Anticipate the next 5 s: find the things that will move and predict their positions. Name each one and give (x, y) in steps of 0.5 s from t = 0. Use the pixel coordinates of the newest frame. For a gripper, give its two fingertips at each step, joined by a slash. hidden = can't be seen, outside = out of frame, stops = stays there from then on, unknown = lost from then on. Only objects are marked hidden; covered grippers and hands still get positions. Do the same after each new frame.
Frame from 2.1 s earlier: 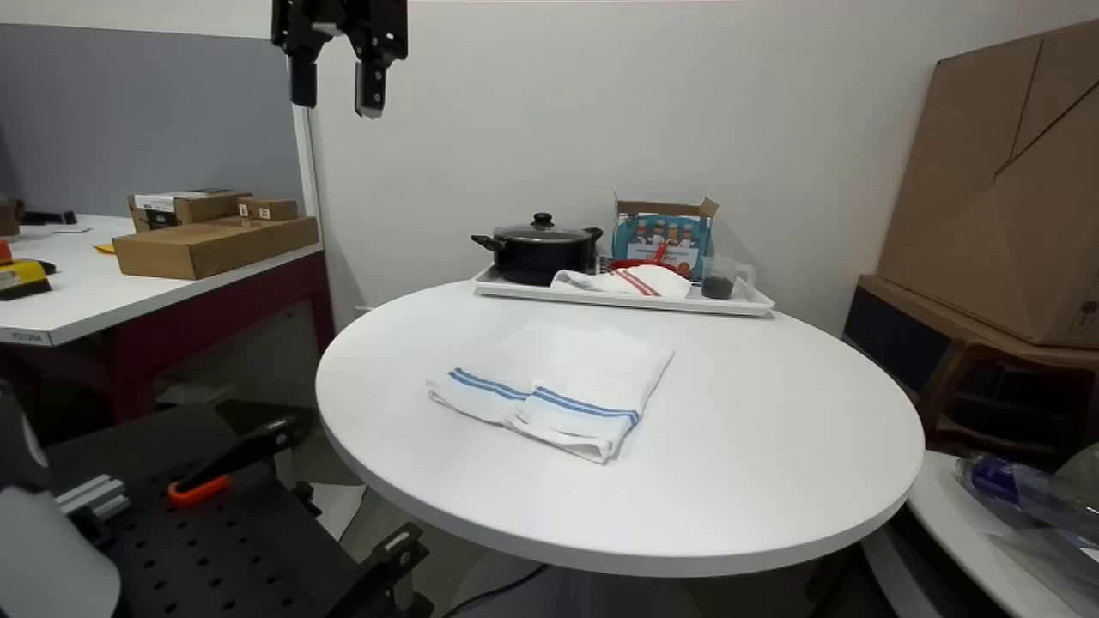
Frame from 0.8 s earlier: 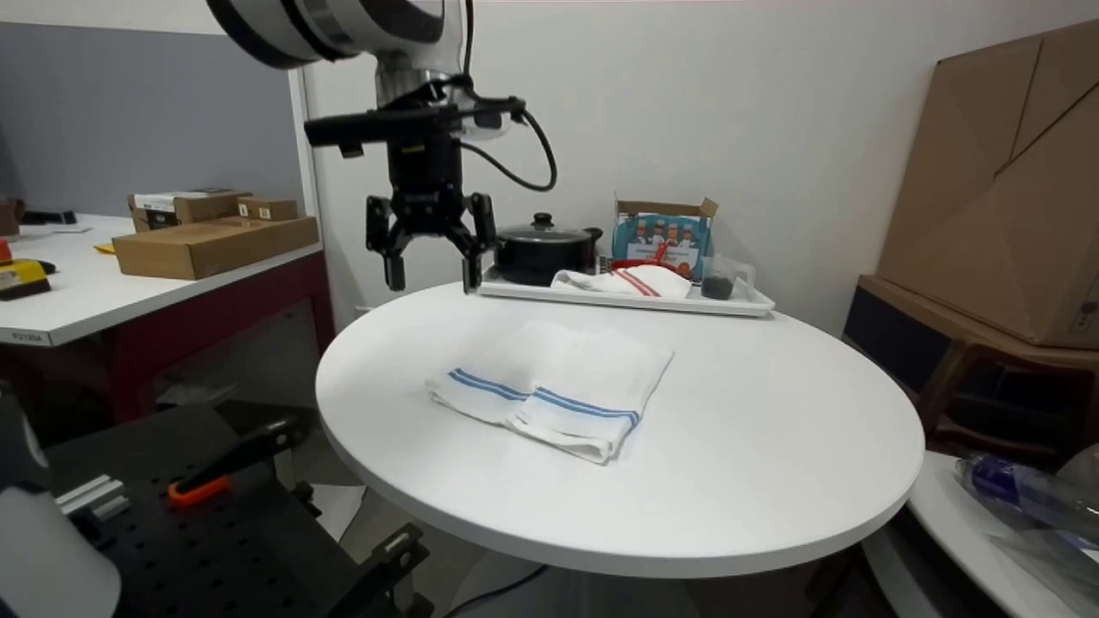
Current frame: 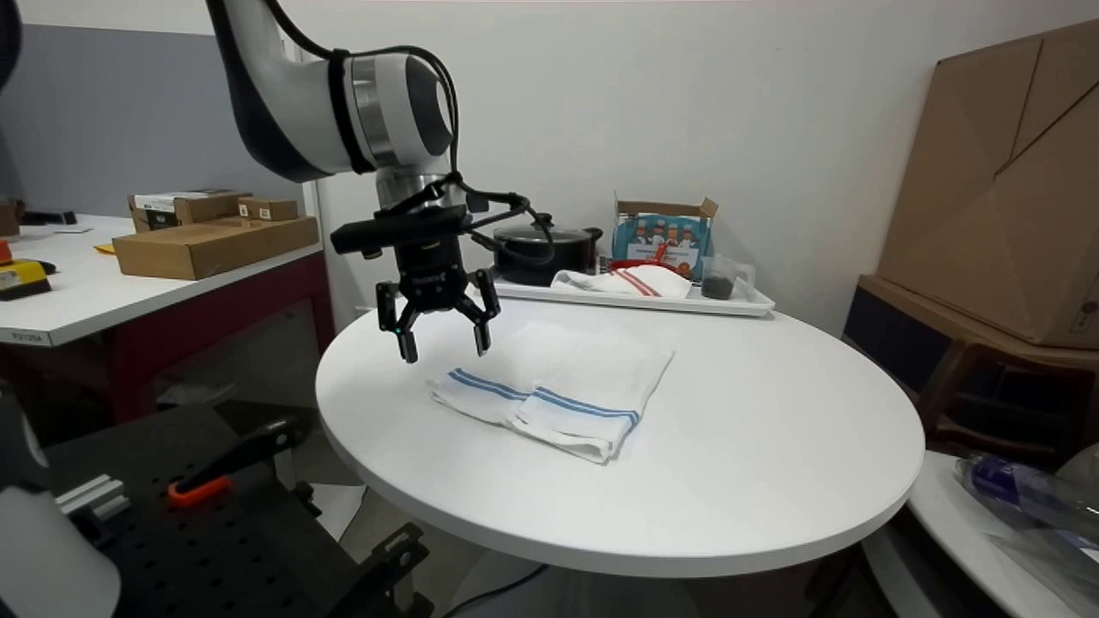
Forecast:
white towel with blue stripes: (556, 388) (556, 388) (553, 388) (545, 387) (535, 386) (535, 385) (549, 387) (574, 389) (596, 394) (612, 403) (617, 405)
gripper: (482, 351)/(418, 359) (491, 375)/(428, 381) (480, 387)/(436, 391) (468, 377)/(407, 384) (456, 378)/(399, 384) (444, 385)/(421, 387) (453, 381)/(447, 382) (531, 362)/(525, 362) (567, 347)/(560, 346) (590, 369)/(583, 367) (603, 367)/(597, 365)

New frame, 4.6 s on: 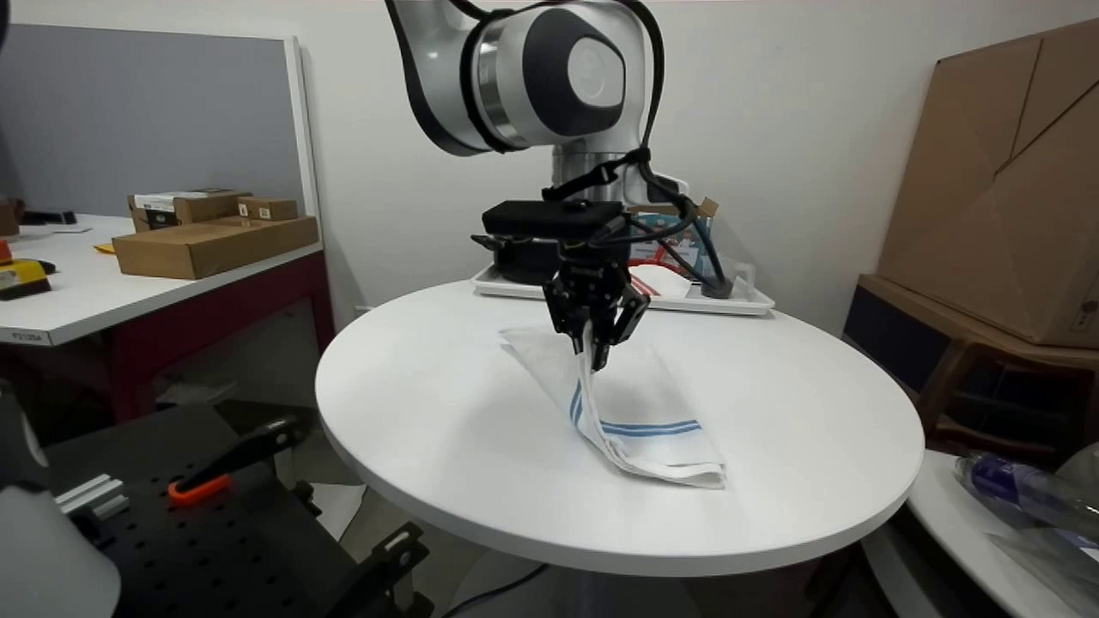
white towel with blue stripes: (615, 405) (618, 405) (591, 397) (561, 389) (546, 390) (588, 431) (598, 438) (610, 440) stops
gripper: (595, 371)/(589, 370) (604, 361)/(597, 359) (560, 308)/(554, 307) (479, 285)/(473, 284) (534, 340)/(528, 337) (567, 432)/(562, 425) (563, 449)/(559, 443) (610, 415)/(604, 410) (647, 440)/(618, 416) (673, 430)/(614, 382) (653, 293)/(597, 254)

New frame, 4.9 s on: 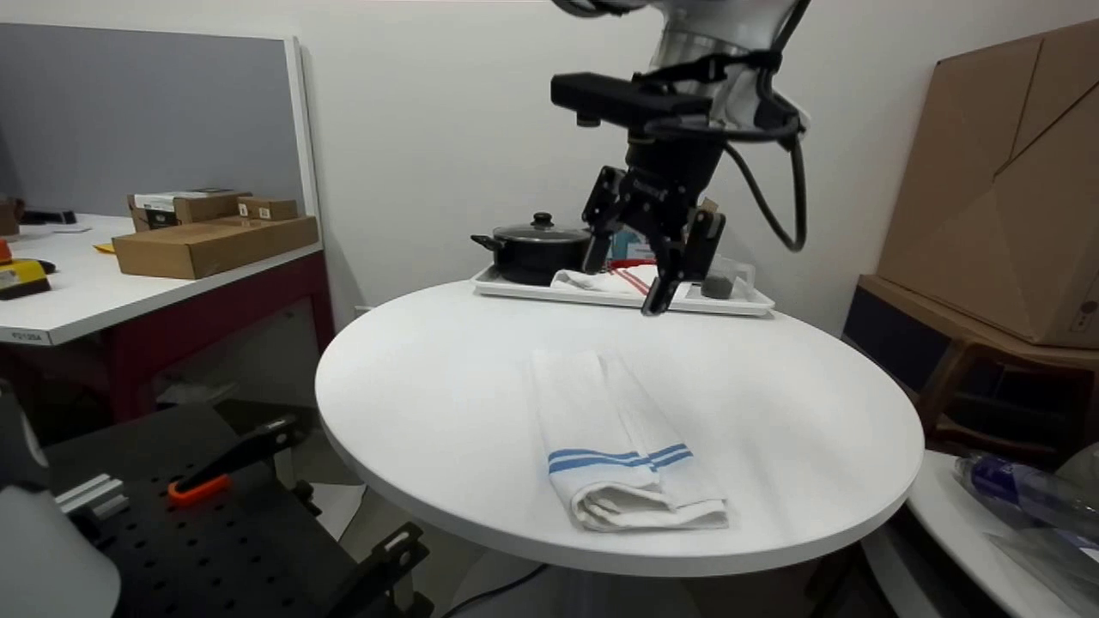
white towel with blue stripes: (615, 445) (615, 445) (615, 445) (615, 445) (615, 445) (615, 447) (618, 456) (620, 466) (622, 469) (624, 446) (624, 382)
gripper: (650, 318)/(594, 278) (681, 292)/(621, 247) (686, 375)/(629, 312) (694, 467)/(638, 389) (706, 527)/(648, 440) (714, 540)/(656, 460) (684, 564)/(632, 487) (661, 572)/(637, 534) (661, 570)/(656, 562) (663, 505)/(659, 498) (661, 340)/(656, 335)

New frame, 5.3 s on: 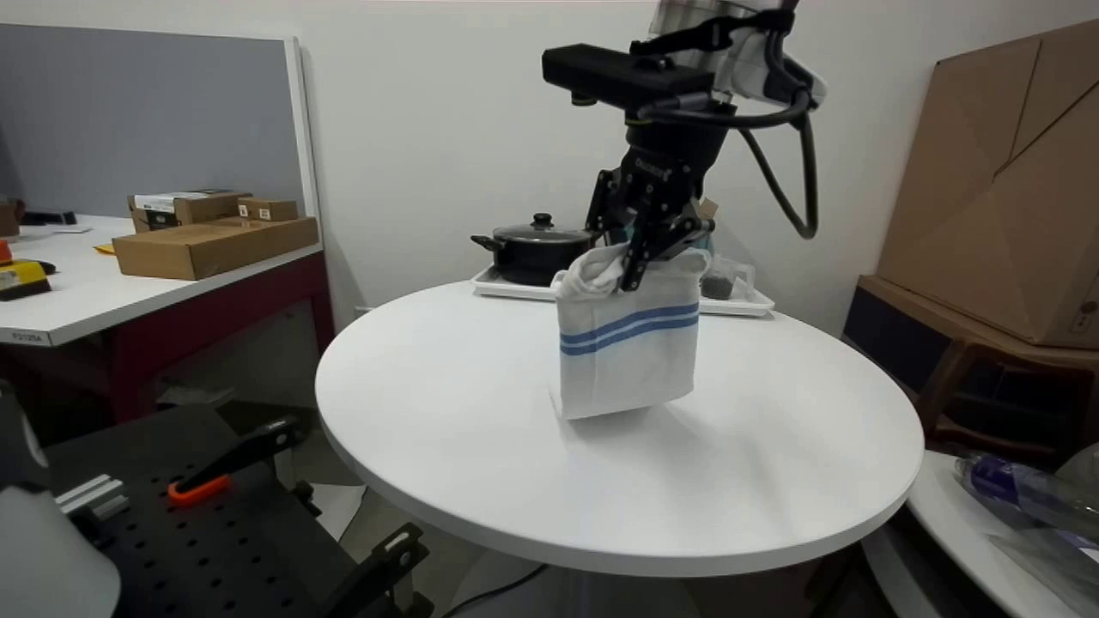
white towel with blue stripes: (625, 340) (606, 337) (629, 350) (641, 350) (648, 346) (652, 343) (644, 347) (626, 360) (624, 366) (627, 379) (615, 373)
gripper: (624, 295)/(619, 291) (599, 294)/(594, 291) (623, 316)/(619, 312) (664, 322)/(660, 318) (672, 297)/(668, 294) (670, 295)/(666, 293) (667, 292)/(663, 290) (613, 327)/(610, 324) (621, 334)/(618, 331) (620, 370)/(617, 367) (594, 376)/(592, 374)

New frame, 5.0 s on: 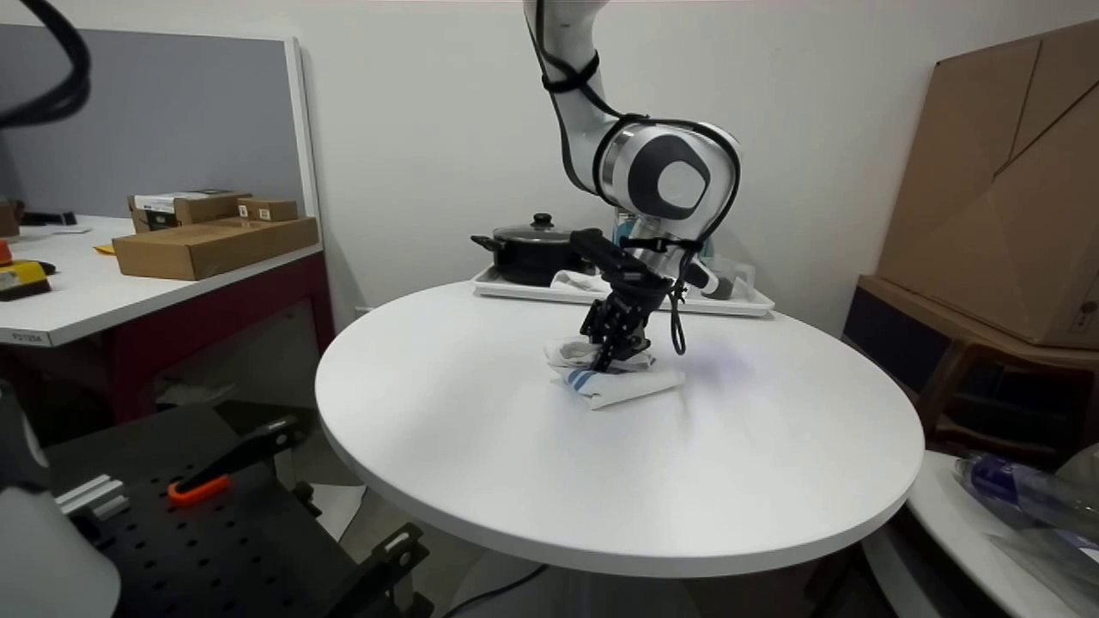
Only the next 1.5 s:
gripper: (594, 376)/(592, 374) (596, 374)/(583, 358) (619, 350)/(592, 321) (645, 262)/(608, 235)

